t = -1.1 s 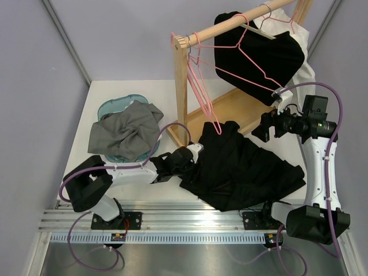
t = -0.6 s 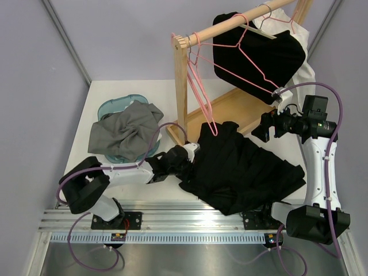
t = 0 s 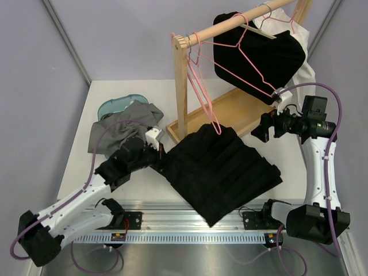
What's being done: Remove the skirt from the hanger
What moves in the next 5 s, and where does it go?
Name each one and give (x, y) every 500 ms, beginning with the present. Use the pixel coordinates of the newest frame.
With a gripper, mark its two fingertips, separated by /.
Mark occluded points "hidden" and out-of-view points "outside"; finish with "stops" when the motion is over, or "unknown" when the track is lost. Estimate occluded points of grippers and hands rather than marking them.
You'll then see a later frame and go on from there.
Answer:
black pleated skirt: (217, 171) (167, 153) (137, 121) (110, 96) (114, 99) (123, 116) (126, 123) (129, 130) (130, 134) stops
robot's left gripper: (173, 159)/(173, 159) (140, 112)/(140, 112) (105, 73)/(105, 73) (67, 37)/(67, 37) (69, 38)/(69, 37) (90, 73)/(90, 73) (102, 100)/(102, 100) (116, 137)/(116, 137) (115, 147)/(127, 139) (97, 137)/(115, 127) (109, 130)/(128, 129)
robot's right gripper: (252, 132)/(266, 123) (251, 133)/(265, 124) (251, 134)/(264, 125) (250, 133)/(264, 124) (250, 133)/(263, 124) (250, 134)/(263, 126) (249, 135)/(262, 127) (249, 135)/(262, 127) (249, 136)/(262, 127) (249, 137)/(262, 128) (256, 125)/(272, 120)

